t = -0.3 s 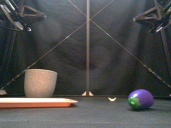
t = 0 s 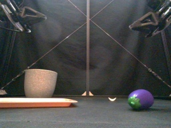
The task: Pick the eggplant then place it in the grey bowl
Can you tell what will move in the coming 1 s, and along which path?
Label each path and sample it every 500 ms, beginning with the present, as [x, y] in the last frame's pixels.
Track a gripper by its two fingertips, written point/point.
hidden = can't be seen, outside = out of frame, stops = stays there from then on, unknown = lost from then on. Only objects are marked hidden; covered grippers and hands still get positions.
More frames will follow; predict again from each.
right gripper: [130, 28]/[130, 26] [139, 65]/[142, 67] [130, 89]/[149, 84]

